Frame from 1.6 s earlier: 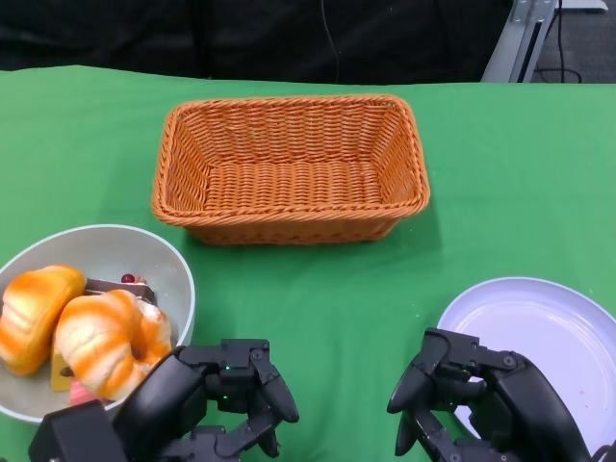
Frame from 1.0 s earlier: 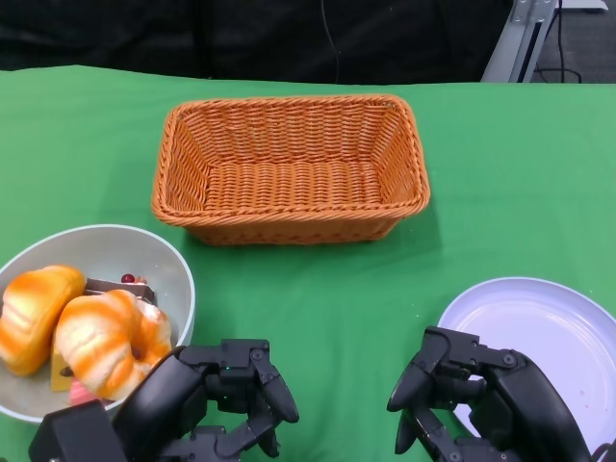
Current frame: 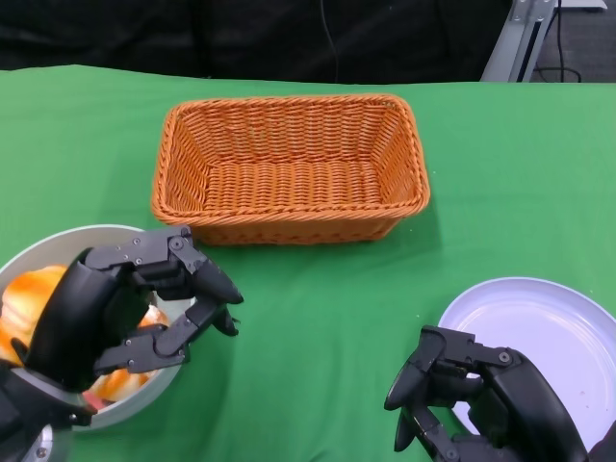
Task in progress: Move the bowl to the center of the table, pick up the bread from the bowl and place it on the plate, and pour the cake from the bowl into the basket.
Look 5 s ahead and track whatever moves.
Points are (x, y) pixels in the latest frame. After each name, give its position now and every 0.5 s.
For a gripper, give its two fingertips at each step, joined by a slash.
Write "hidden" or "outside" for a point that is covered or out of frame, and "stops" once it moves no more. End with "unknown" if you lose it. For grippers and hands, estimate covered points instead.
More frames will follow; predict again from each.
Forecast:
grey bowl: (85, 327) (85, 327) (85, 327) (85, 327) (85, 327) (90, 327) (115, 326) (158, 328) (204, 335) (231, 341) (253, 347)
striped croissant bread: (113, 345) (113, 345) (113, 345) (113, 345) (113, 345) (119, 344) (150, 341) (192, 344) (234, 353) (261, 359) (284, 364)
golden bread roll: (38, 319) (38, 319) (38, 319) (38, 319) (38, 319) (42, 319) (67, 323) (107, 325) (151, 330) (177, 337) (199, 344)
yellow cake piece: (70, 358) (70, 358) (70, 358) (70, 358) (70, 358) (76, 358) (102, 360) (138, 362) (175, 368) (202, 374) (226, 381)
pink cake piece: (103, 390) (103, 390) (103, 390) (103, 390) (103, 390) (109, 390) (142, 388) (181, 391) (219, 398) (247, 404) (272, 409)
chocolate and purple cake with cherry: (116, 312) (116, 312) (116, 312) (116, 312) (116, 312) (121, 312) (141, 312) (172, 313) (207, 318) (233, 324) (255, 331)
left gripper: (224, 295)/(241, 300) (90, 207)/(100, 188) (10, 154)/(16, 121) outside outside (28, 232)/(6, 219) (51, 235)/(37, 225) (84, 236)/(78, 225) (125, 239)/(120, 224) (153, 246)/(145, 231) (178, 254)/(167, 240)
right gripper: (403, 401)/(387, 407) (403, 401)/(387, 407) (402, 400)/(386, 406) (400, 397)/(384, 402) (400, 396)/(384, 402) (400, 395)/(383, 401) (398, 394)/(381, 400) (397, 394)/(380, 400) (397, 395)/(380, 400) (394, 394)/(378, 400) (391, 394)/(374, 399)

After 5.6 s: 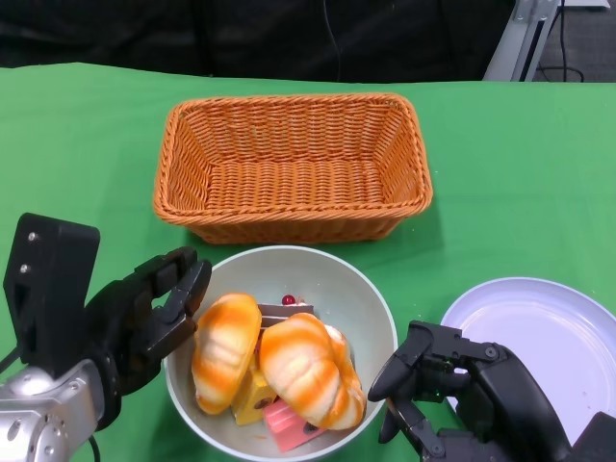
striped croissant bread: (312, 371) (309, 371) (308, 371) (308, 371) (308, 371) (308, 371) (308, 371) (308, 370) (306, 361) (302, 345) (305, 302)
left gripper: (207, 263)/(192, 251) (181, 250)/(149, 219) (133, 239)/(101, 182) (125, 246)/(125, 207) (126, 251)/(141, 230) (129, 251)/(143, 241) (136, 255)/(150, 245) (132, 254)/(146, 245) (131, 255)/(146, 249) stops
right gripper: (388, 394)/(371, 398) (388, 394)/(371, 398) (393, 393)/(376, 397) (420, 386)/(401, 386) (414, 377)/(386, 343) (372, 377)/(336, 292) (303, 403)/(277, 294) (290, 403)/(269, 315) (288, 400)/(264, 313) (281, 383)/(253, 300) (285, 327)/(261, 258)

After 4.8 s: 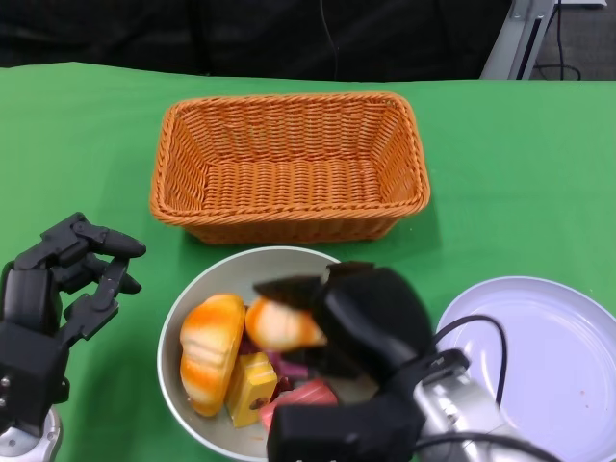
striped croissant bread: (300, 332) (332, 273) (418, 279) (508, 337) (527, 369) (524, 378) (522, 384) (530, 378) (533, 372) (526, 375) (523, 374)
left gripper: (126, 257)/(144, 250) (128, 257)/(144, 249) (127, 256)/(141, 248) (120, 253)/(132, 245) (117, 252)/(128, 242) (119, 251)/(130, 241) (119, 251)/(131, 241) (119, 251)/(131, 240) (119, 250)/(130, 239) (120, 251)/(131, 240) (120, 254)/(132, 244)
right gripper: (282, 356)/(255, 288) (313, 295)/(293, 221) (404, 287)/(389, 214) (491, 330)/(482, 272) (507, 362)/(499, 306) (503, 379)/(494, 317) (502, 383)/(494, 324) (511, 371)/(503, 321) (518, 367)/(513, 312) (519, 387)/(517, 306) (512, 397)/(520, 292)

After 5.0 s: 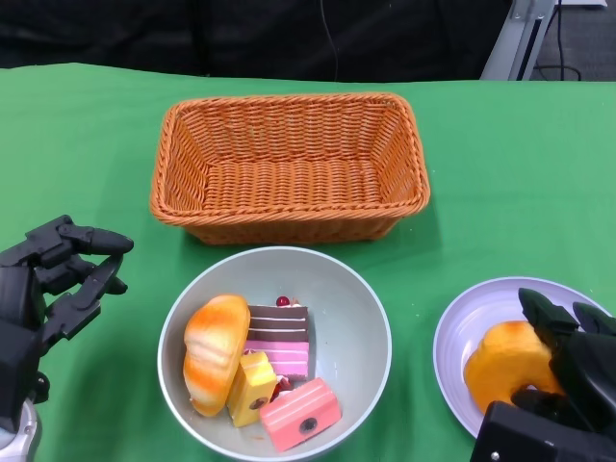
striped croissant bread: (523, 374) (539, 352) (534, 354) stops
left gripper: (120, 254)/(132, 244) (121, 255)/(134, 245) (123, 254)/(135, 244) (123, 259)/(135, 249) (130, 260)/(143, 250) (139, 262)/(151, 252) (147, 262)/(157, 251) (151, 260)/(158, 248) (147, 256)/(155, 243) (146, 259)/(152, 245) (143, 256)/(149, 241)
right gripper: (512, 397)/(520, 292) (494, 369)/(514, 256) (494, 383)/(510, 272) (494, 387)/(509, 269) (440, 365)/(442, 256) (368, 344)/(349, 240) (288, 370)/(243, 275) (267, 399)/(210, 323) (283, 408)/(220, 347) (278, 391)/(214, 336) (270, 381)/(202, 332)

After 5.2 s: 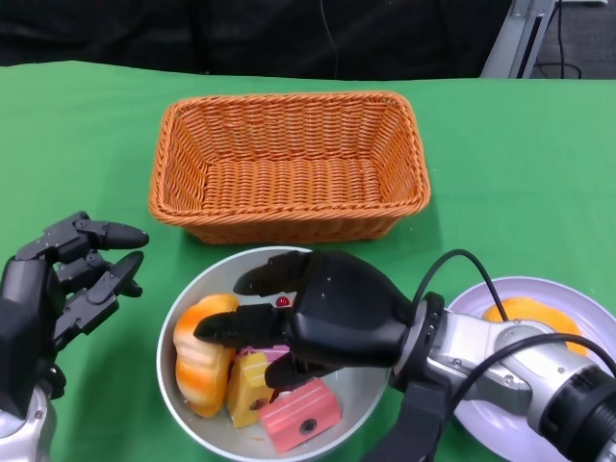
golden bread roll: (205, 354) (207, 355) (209, 355) (209, 355) (204, 356) (204, 360) (212, 362) (210, 364) (207, 364) (220, 350) (235, 316)
pink cake piece: (301, 415) (301, 415) (301, 415) (301, 415) (301, 415) (301, 415) (303, 416) (302, 420) (296, 429) (294, 434) (289, 430)
chocolate and purple cake with cherry: (278, 341) (278, 341) (278, 341) (278, 341) (278, 341) (281, 343) (286, 344) (290, 348) (296, 356) (303, 361) (302, 356)
left gripper: (141, 253)/(147, 238) (145, 256)/(143, 240) (148, 259)/(140, 242) (112, 257)/(107, 241) (92, 249)/(84, 225) (86, 272)/(89, 257) (79, 260)/(89, 247) (81, 262)/(91, 249) (82, 266)/(92, 253) stops
right gripper: (267, 378)/(195, 333) (257, 374)/(185, 327) (248, 370)/(174, 321) (250, 363)/(179, 315) (224, 362)/(151, 316) (224, 381)/(150, 346) (238, 382)/(169, 355) (234, 382)/(168, 353) (225, 382)/(164, 355) (237, 359)/(184, 332) (249, 316)/(208, 280)

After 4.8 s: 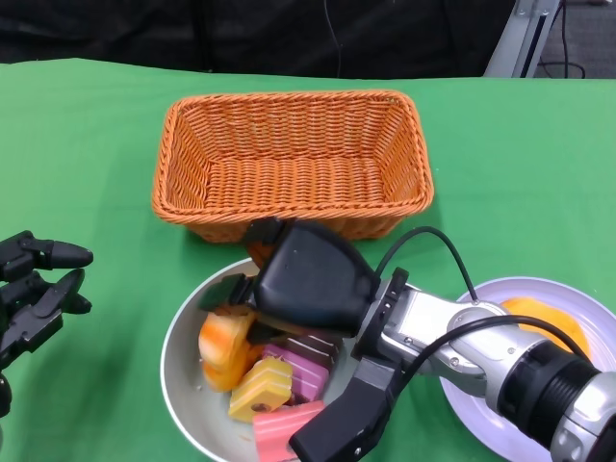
striped croissant bread: (534, 354) (534, 354) (534, 354) (534, 354) (534, 354) (534, 354) (534, 354) (534, 354) (534, 354) (527, 352) (511, 350)
golden bread roll: (232, 336) (241, 287) (257, 260) (388, 266) (499, 325) (572, 372) (607, 408) (592, 398) (585, 391) (570, 382) (561, 365)
left gripper: (82, 269)/(91, 257) (81, 268)/(90, 254) (81, 269)/(90, 257) (79, 269)/(89, 255) (76, 269)/(86, 256) (71, 266)/(81, 254) (69, 265)/(79, 252) (68, 261)/(79, 247) (70, 263)/(81, 250) stops
right gripper: (248, 336)/(201, 305) (250, 287)/(218, 243) (273, 267)/(245, 212) (409, 264)/(389, 207) (521, 326)/(503, 273) (591, 372)/(573, 320) (614, 406)/(607, 358) (603, 398)/(592, 348) (589, 377)/(570, 320) (568, 380)/(563, 304) (535, 379)/(543, 276)

